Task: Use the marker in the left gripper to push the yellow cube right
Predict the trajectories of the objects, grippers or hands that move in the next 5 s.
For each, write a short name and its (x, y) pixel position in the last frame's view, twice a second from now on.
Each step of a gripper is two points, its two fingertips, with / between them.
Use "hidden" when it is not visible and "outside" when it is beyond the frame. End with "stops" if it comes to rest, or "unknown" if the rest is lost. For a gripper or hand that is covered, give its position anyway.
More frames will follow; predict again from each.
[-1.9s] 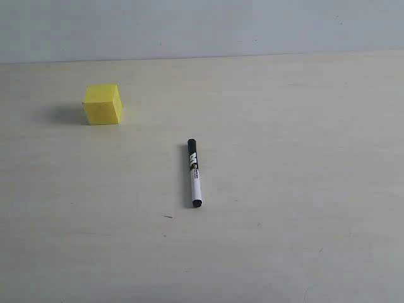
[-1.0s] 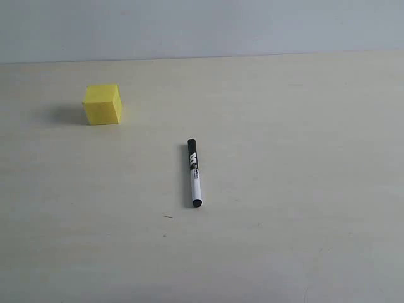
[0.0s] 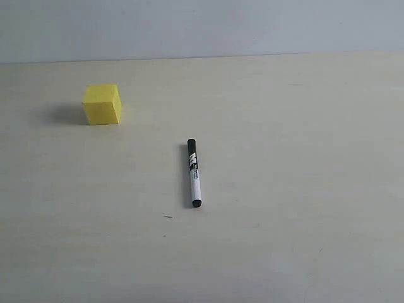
robot's left gripper: outside outside outside (163, 2)/(164, 2) (47, 54)/(47, 55) (146, 158)/(147, 158) (179, 182)/(180, 182) (195, 179)/(214, 177) (182, 177)/(208, 177) (181, 182)/(207, 182) (187, 186)/(199, 187)

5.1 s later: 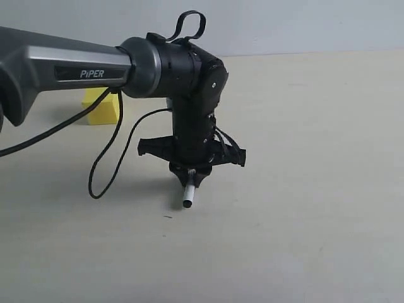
yellow cube: (102, 104) (102, 104) (102, 104) (102, 104) (102, 104) (102, 104) (126, 104) (159, 105) (172, 105) (189, 112) (198, 115)
black and white marker: (192, 174) (149, 97) hidden (3, 84) (29, 89) (36, 98) (79, 106) (116, 116) (104, 110) (130, 108) (140, 110)
robot's left gripper: (186, 186)/(198, 187) (140, 99)/(152, 106) outside outside (29, 93)/(29, 102) (16, 100)/(16, 109) (88, 103)/(87, 111) (106, 114)/(103, 122) (97, 109)/(95, 118) (120, 99)/(119, 109) (91, 100)/(91, 109)

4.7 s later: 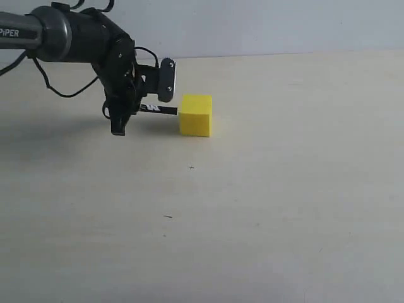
yellow cube: (196, 115) (199, 115) (202, 116) (219, 115) (229, 114) (231, 115) (234, 115) (248, 114) (269, 112) (273, 112) (273, 112)
black and white marker: (140, 108) (140, 112) (141, 115) (149, 118) (152, 119) (149, 119) (146, 119) (169, 121) (209, 124) (174, 117) (168, 117)
robot's left gripper: (132, 106)/(131, 115) (91, 106)/(91, 115) (139, 117)/(138, 127) (146, 118)/(145, 127) (141, 118)/(140, 127) (163, 121)/(162, 131) (149, 119)/(149, 128) (133, 120)/(134, 129) (198, 122)/(198, 132) (158, 116)/(159, 125) (158, 116)/(159, 126)

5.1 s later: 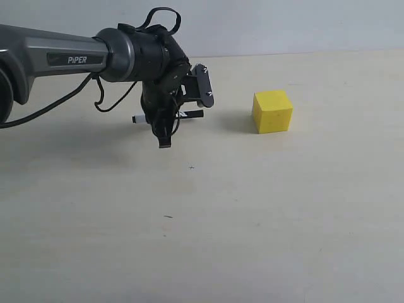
yellow cube: (273, 112) (273, 112) (273, 112) (273, 112) (300, 110) (310, 110) stops
black and white marker: (168, 117) (174, 107) (182, 105) hidden hidden (268, 128) (250, 130) (229, 138) (210, 129) (197, 144) (192, 164)
robot's left gripper: (158, 117)/(160, 126) (164, 108)/(170, 116) (193, 109)/(194, 120) (190, 110)/(190, 120) (219, 108)/(220, 118) (236, 122)/(237, 132) (229, 120)/(231, 130) (222, 163)/(234, 167) (214, 127)/(227, 126) (190, 163)/(202, 161) (191, 179)/(202, 177)

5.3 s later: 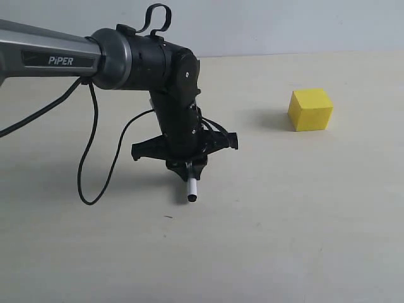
robot's left gripper: (188, 182)/(199, 180) (188, 182)/(199, 181) (185, 180)/(204, 178) (176, 174)/(215, 173) (210, 109)/(211, 109) (134, 63)/(134, 63) (102, 48)/(102, 48) (37, 32)/(38, 33) outside outside outside

